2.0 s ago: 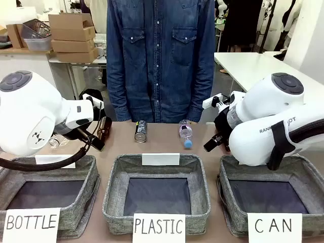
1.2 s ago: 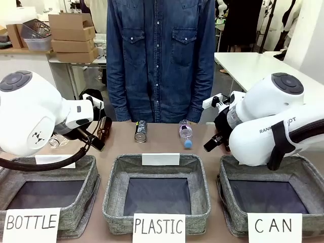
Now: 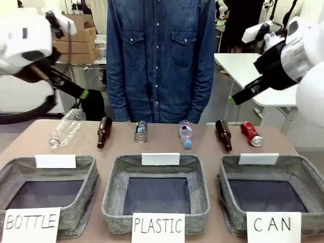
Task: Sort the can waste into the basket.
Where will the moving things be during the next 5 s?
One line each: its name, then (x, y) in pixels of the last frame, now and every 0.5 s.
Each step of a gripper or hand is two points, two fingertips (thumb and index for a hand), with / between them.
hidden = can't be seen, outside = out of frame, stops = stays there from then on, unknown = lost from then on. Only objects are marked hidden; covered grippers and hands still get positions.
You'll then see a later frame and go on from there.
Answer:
brown glass bottle: (104, 132) (104, 132) (104, 132) (104, 132) (104, 132) (104, 132) (114, 108) (139, 51) (134, 49) (75, 129) (57, 173)
hand on the left: (130, 127)/(127, 134) (130, 127)/(126, 134) (130, 127)/(126, 134) (130, 124)/(127, 131) (133, 109)/(133, 116) (123, 116)/(118, 121) (119, 106)/(112, 110) (135, 51)/(138, 55) (130, 47)/(132, 54) (85, 121)/(70, 135) (70, 158)/(68, 177)
hand on the right: (186, 127)/(189, 134) (186, 127)/(188, 134) (186, 127)/(189, 134) (186, 127)/(189, 134) (186, 127)/(189, 134) (186, 127)/(188, 134) (185, 127)/(188, 134) (185, 127)/(188, 134) (186, 127)/(188, 134) (187, 125)/(189, 132) (186, 122)/(190, 126)
robot's left gripper: (85, 97)/(63, 81) (95, 109)/(78, 96) (31, 74)/(34, 86) outside outside stops
robot's right gripper: (250, 89)/(229, 101) (243, 92)/(224, 101) (266, 95)/(265, 83) (313, 92)/(318, 68) (303, 96)/(311, 70) (294, 116)/(280, 101) (317, 115)/(296, 100) (310, 116)/(288, 104) (269, 117)/(249, 113) (262, 131)/(243, 131) (257, 134)/(242, 134)

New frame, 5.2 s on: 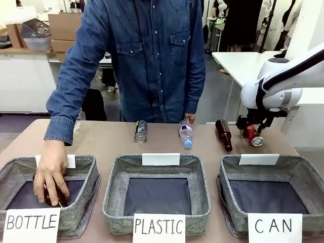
crushed red can: (252, 134) (253, 133) (255, 131) (267, 126) (288, 131) (296, 147) (291, 158) (286, 171) (272, 202) (273, 204) (273, 204)
small plastic bottle with blue cap: (186, 134) (186, 134) (186, 134) (186, 134) (186, 134) (186, 134) (184, 132) (173, 105) (154, 56) (149, 86) (147, 159)
hand on the left: (64, 173)/(68, 194) (84, 142)/(76, 151) (112, 114)/(107, 118) (117, 125)/(114, 132) (120, 125)/(117, 132) (126, 125)/(122, 133) (128, 125)/(125, 133) (128, 125)/(124, 133) (127, 125)/(123, 133) (125, 125)/(122, 133) (122, 124)/(120, 131)
hand on the right: (186, 120)/(190, 124) (183, 122)/(187, 127) (178, 124)/(181, 130) (174, 122)/(178, 128) (176, 122)/(179, 128) (179, 117)/(184, 124) (178, 114)/(188, 122) (171, 100)/(172, 107) (162, 51)/(141, 63) (157, 77)/(144, 95) (144, 153)/(147, 168)
robot's right gripper: (256, 134)/(243, 134) (254, 136)/(246, 136) (252, 135)/(247, 135) (257, 131)/(252, 131) (292, 132)/(286, 131) (285, 155)/(284, 157) (281, 170)/(286, 174) (279, 159)/(297, 170) (278, 156)/(296, 168) (275, 155)/(293, 166) (278, 125)/(286, 108)

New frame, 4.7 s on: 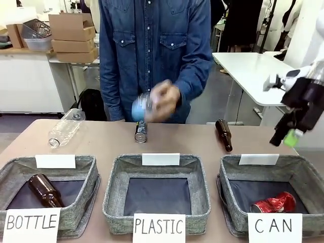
brown glass bottle: (224, 134) (224, 134) (224, 134) (224, 134) (224, 134) (224, 134) (224, 134) (219, 127) (197, 94) (174, 60) (155, 33)
small plastic bottle with blue cap: (145, 106) (148, 195) (159, 196) (163, 197) (162, 197) (160, 196) stops
hand on the left: (125, 126)/(121, 133) (121, 123)/(118, 130) (120, 125)/(118, 132) (118, 126)/(116, 133) (115, 126)/(113, 133) (117, 125)/(115, 133) (123, 125)/(120, 133) (127, 124)/(125, 132) (129, 121)/(127, 127) (131, 117)/(129, 123) (135, 97)/(136, 105)
hand on the right: (153, 95)/(146, 117) (138, 192)/(147, 202) (154, 120)/(154, 125) (166, 100)/(164, 104) (174, 116)/(177, 120) (186, 119)/(191, 123) (200, 115)/(207, 119) (208, 106)/(215, 110) (191, 82)/(190, 84) (174, 58)/(165, 58) (159, 39)/(146, 38)
robot's left gripper: outside outside outside outside outside outside/(1, 81) (96, 87)/(86, 93) (97, 85)/(87, 91) (129, 101)/(115, 106) (60, 55)/(59, 71) (10, 59)/(11, 79)
robot's right gripper: (274, 148)/(287, 149) (278, 111)/(286, 85) (272, 96)/(279, 66) (273, 100)/(280, 69) stops

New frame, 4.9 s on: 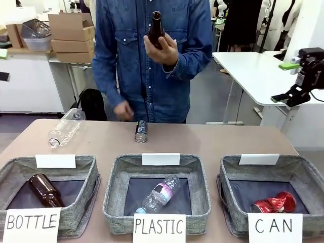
brown glass bottle: (156, 33) (151, 32) (125, 22) (55, 145) (24, 196) stops
large clear plastic bottle: (66, 128) (66, 128) (66, 128) (66, 128) (66, 128) (66, 128) (66, 128) (66, 128) (66, 128) (66, 128) (77, 111)
hand on the left: (133, 114)/(131, 119) (145, 29)/(153, 48) (126, 27)/(137, 30) (62, 137)/(47, 152) (29, 186)/(6, 206) (81, 133)/(74, 145) (119, 112)/(118, 120) (119, 124)/(116, 132) (112, 122)/(105, 129) (91, 118)/(76, 123) (85, 101)/(70, 105)
hand on the right: (160, 38)/(145, 37) (156, 39)/(147, 42) (170, 109)/(166, 112) (179, 118)/(181, 121) (183, 120)/(186, 123) (182, 123)/(185, 127) (176, 123)/(180, 128) (172, 122)/(176, 126) (174, 122)/(178, 126) (177, 123)/(180, 128) (178, 124)/(182, 130)
robot's left gripper: (8, 56)/(11, 76) (6, 54)/(9, 75) outside outside outside outside outside (58, 84)/(51, 91) (105, 104)/(93, 105) (136, 118)/(114, 118) (114, 103)/(93, 109)

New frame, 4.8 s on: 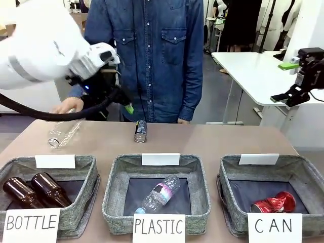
small plastic bottle with blue cap: (159, 195) (159, 195) (159, 195) (159, 195) (159, 195) (161, 196) (165, 198) stops
large clear plastic bottle: (66, 128) (94, 86) (121, 44) (141, 47) (145, 128) (147, 183) (151, 183) stops
hand on the left: (78, 115)/(59, 119) (95, 79)/(87, 85) (112, 43)/(116, 51) (131, 41)/(136, 61) (145, 107)/(147, 136) (151, 165)/(157, 180) (149, 144)/(143, 158) (133, 119)/(126, 130) (124, 116)/(120, 124) (121, 121)/(118, 129) (122, 124)/(119, 131)
hand on the right: (178, 124)/(182, 130) (179, 125)/(182, 130) (179, 125)/(183, 131) (180, 126)/(184, 132) (183, 125)/(187, 130) (186, 122)/(190, 126) (185, 123)/(189, 127) (180, 124)/(184, 129) (178, 124)/(181, 129) (178, 123)/(181, 128) (180, 124)/(184, 130)
robot's left gripper: (133, 114)/(111, 116) (60, 92)/(39, 104) (11, 75)/outside (30, 81)/(11, 99) outside outside outside (9, 65)/outside (48, 79)/(29, 96) (61, 84)/(37, 100) (117, 99)/(94, 111)

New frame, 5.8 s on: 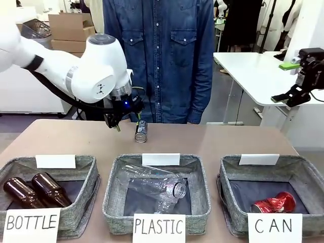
slim black and silver can: (141, 131) (141, 131) (141, 131) (141, 131) (141, 131) (137, 128) (131, 123) (125, 117) (118, 130) (126, 138) (144, 139)
robot's left gripper: (138, 119)/(119, 130) (152, 126)/(132, 132) (149, 128)/(130, 132) (152, 133)/(133, 136) (144, 136)/(138, 137) (142, 136)/(141, 136) (146, 134)/(137, 135) (133, 119)/(122, 122) (124, 144)/(112, 144) (124, 145)/(111, 145) (198, 150)/(187, 143)
robot's right gripper: (274, 99)/(281, 69) (274, 99)/(281, 69) (274, 99)/(281, 69) (274, 99)/(281, 69) (274, 99)/(281, 69) (274, 99)/(281, 69) (274, 99)/(281, 69) (274, 99)/(281, 69) (274, 99)/(281, 69) (274, 99)/(281, 69) (308, 100)/(314, 68)

